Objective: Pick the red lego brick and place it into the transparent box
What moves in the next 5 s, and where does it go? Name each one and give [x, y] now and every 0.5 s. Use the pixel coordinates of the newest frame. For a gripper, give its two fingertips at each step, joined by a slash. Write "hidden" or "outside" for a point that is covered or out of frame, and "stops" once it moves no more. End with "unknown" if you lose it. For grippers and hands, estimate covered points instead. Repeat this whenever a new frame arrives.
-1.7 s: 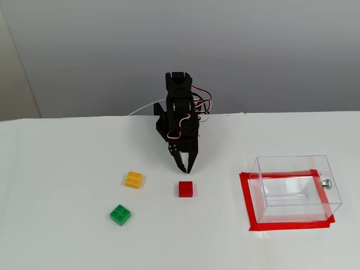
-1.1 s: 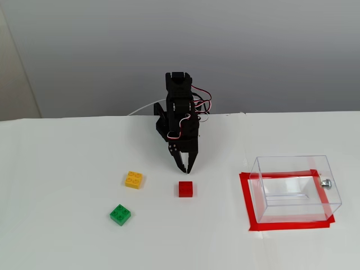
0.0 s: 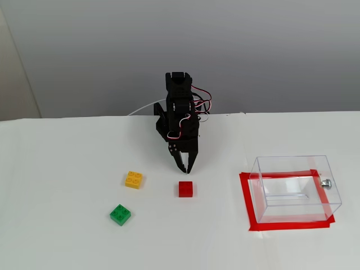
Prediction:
black robot gripper: [186, 173]/[188, 173] [186, 173]/[188, 173] [186, 173]/[188, 173] [186, 173]/[188, 173] [185, 172]/[188, 172] [187, 170]/[190, 171] [190, 173]/[194, 173] [184, 178]/[194, 178] [168, 181]/[193, 182] [161, 183]/[194, 185] [164, 186]/[196, 187]

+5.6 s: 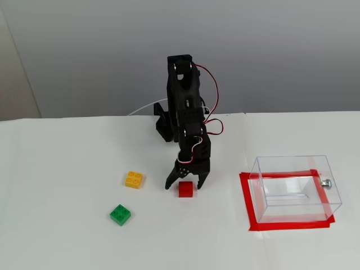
red lego brick: [186, 189] [186, 189] [188, 189] [190, 188] [192, 188] [196, 183] [206, 178] [242, 168] [269, 163] [284, 166] [292, 170]
black robot gripper: [166, 189]/[199, 189] [167, 189]/[199, 189] [172, 190]/[199, 189] [177, 190]/[200, 189] [183, 190]/[201, 188] [186, 186]/[205, 184] [196, 182]/[216, 178] [232, 174]/[248, 166] [260, 171]/[273, 160] [275, 174]/[286, 163] [284, 179]/[294, 167]

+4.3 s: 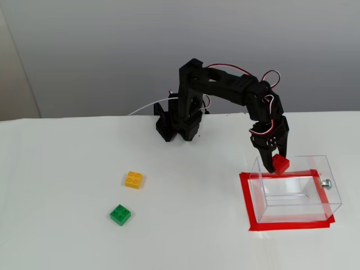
red lego brick: [280, 164] [289, 169] [298, 173] [299, 180] [298, 197] [298, 200] stops
black robot gripper: [271, 173]/[283, 161] [280, 177]/[291, 165] [289, 181]/[299, 169] [288, 184]/[300, 170] [282, 189]/[298, 169] [289, 179]/[301, 165] [282, 158]/[286, 156] [249, 147]/[253, 146] [218, 141]/[223, 141] [205, 148]/[210, 148] [193, 154]/[197, 155]

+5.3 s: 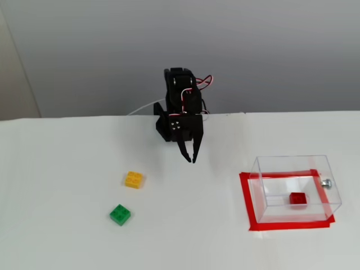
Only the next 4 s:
black robot gripper: [190, 162]/[193, 163] [188, 174]/[192, 175] [184, 182]/[187, 183] [187, 181]/[190, 182] [189, 179]/[192, 180] [187, 171]/[190, 172] stops

